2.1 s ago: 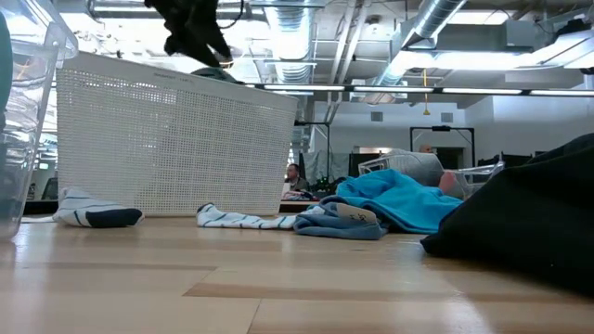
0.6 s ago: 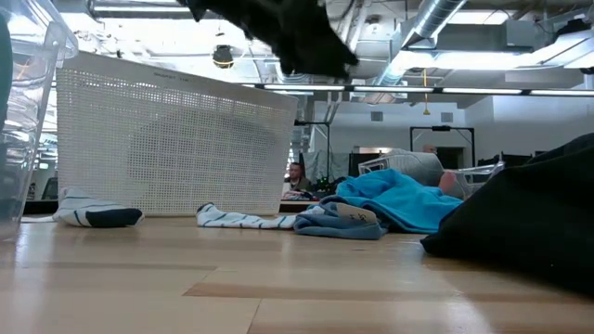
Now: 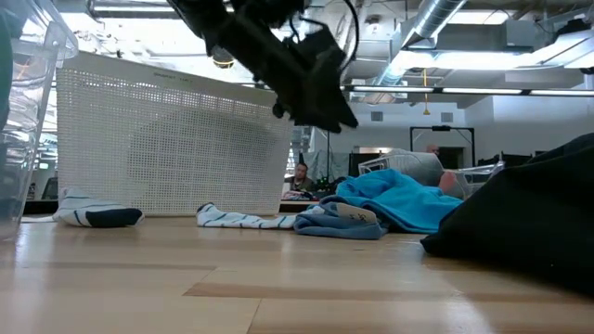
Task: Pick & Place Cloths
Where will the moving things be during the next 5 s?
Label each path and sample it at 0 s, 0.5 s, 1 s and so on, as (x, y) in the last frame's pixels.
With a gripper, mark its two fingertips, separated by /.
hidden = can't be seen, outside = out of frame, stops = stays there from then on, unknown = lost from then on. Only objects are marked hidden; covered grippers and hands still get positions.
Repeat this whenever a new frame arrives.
turquoise cloth: (398, 200) (398, 200) (400, 200) (389, 178) (375, 96) hidden (52, 30) (59, 37) (32, 28) (29, 39) (20, 45)
large clear plastic bin: (26, 111) (26, 111) (26, 111) (26, 111) (26, 111) (26, 111) (26, 111) (26, 111) (26, 111) (26, 111) (19, 98)
robot's left gripper: (340, 128)/(355, 123) (340, 161)/(357, 157) (333, 201)/(352, 198) (346, 202)/(347, 202) outside outside outside outside outside outside outside

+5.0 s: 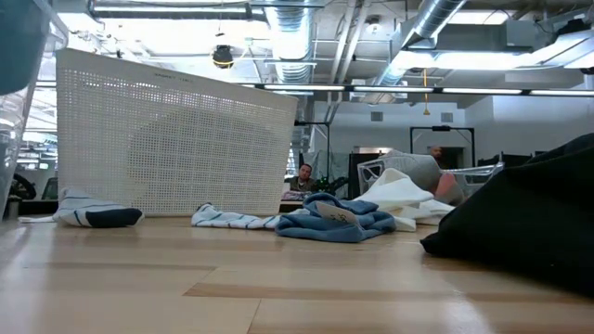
turquoise cloth: (20, 45) (17, 44) (16, 38) (16, 40) (16, 43) hidden hidden (6, 63) stops
robot's right gripper: outside outside outside outside outside outside outside outside (381, 32)/(392, 43) (401, 144)/(412, 142) (373, 172)/(393, 171)

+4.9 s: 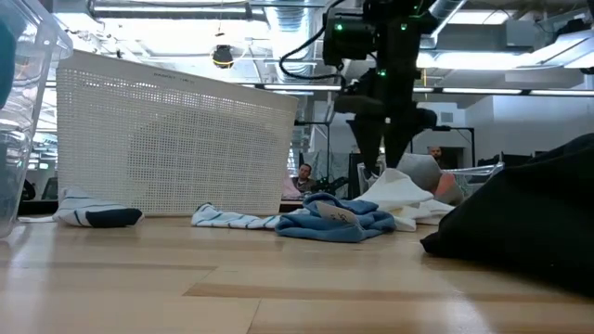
white cloth: (398, 202) (400, 204) (363, 156) (304, 63) hidden hidden hidden hidden hidden hidden hidden
blue cloth with tag: (335, 220) (335, 220) (318, 221) (307, 222) stops
robot's right gripper: (371, 169)/(390, 168) (395, 192)/(412, 188) (378, 160)/(378, 160) (302, 0)/(302, 0) outside outside outside outside outside outside outside

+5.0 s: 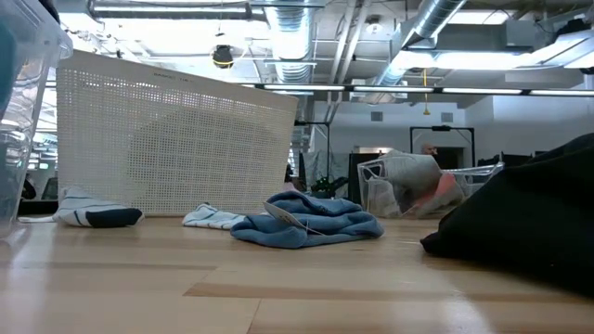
blue cloth with tag: (307, 222) (307, 222) (307, 222) (307, 222) (305, 226) (326, 173) (354, 117) (406, 100) (448, 154) (448, 172) (453, 180)
robot's right gripper: outside outside (287, 32)/(299, 42) (307, 155)/(337, 165) (311, 228)/(334, 228) (331, 196)/(332, 197) (355, 43)/(355, 44) (423, 43)/(423, 43) (431, 127)/(432, 127) (435, 155)/(448, 153) (393, 62)/(411, 75)

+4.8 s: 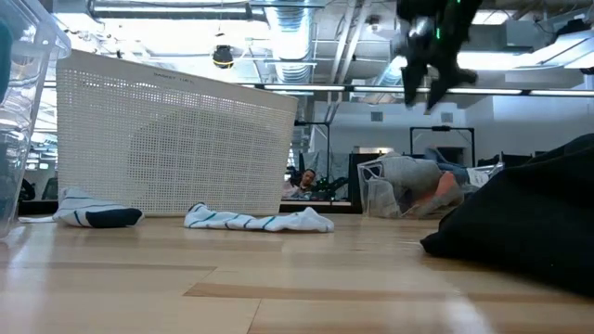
striped sock with dark heel: (96, 211) (96, 211) (96, 211) (96, 211) (96, 211) (96, 211) (96, 211) (112, 200) (180, 39) hidden hidden
large clear plastic bin: (23, 109) (23, 109) (23, 109) (23, 109) (23, 109) (23, 109) (23, 109) (23, 108) (19, 94) stops
robot's left gripper: outside outside (205, 48)/(170, 2) (187, 128)/(142, 114) (151, 129)/(84, 107) (120, 186)/(54, 173) (126, 222)/(63, 220) (119, 226)/(117, 226) (214, 5)/(214, 5) outside outside
robot's right gripper: (408, 108)/(428, 113) (394, 24)/(410, 47) outside/(417, 29) outside/(421, 17) outside/(428, 2) outside outside outside outside outside outside

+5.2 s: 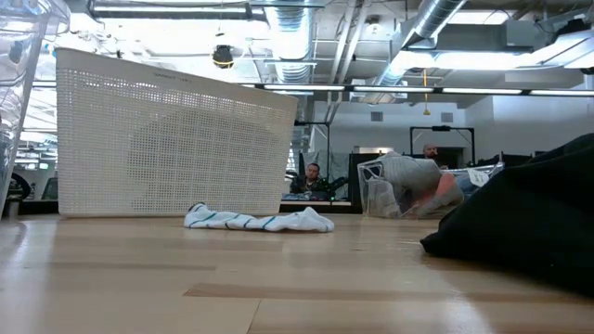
striped sock with dark heel: hidden hidden hidden (432, 98) (435, 140) (435, 166) stops
white sock with teal stripes: (258, 220) (258, 220) (258, 220) (258, 220) (258, 220) (258, 220) (258, 220) (258, 220) (256, 218) (257, 109) hidden
robot's left gripper: outside outside outside (270, 1)/outside (267, 38)/(270, 23) (269, 10)/outside (310, 68)/(312, 52) (305, 172)/(310, 171) (289, 224)/(291, 230) (301, 84)/(301, 84) outside
robot's right gripper: outside outside outside (417, 52)/(417, 52) (442, 164)/(442, 164) (423, 142)/(438, 142) (403, 62)/(424, 75) (404, 29)/(426, 51) (387, 9)/(410, 39) outside/(410, 20) outside

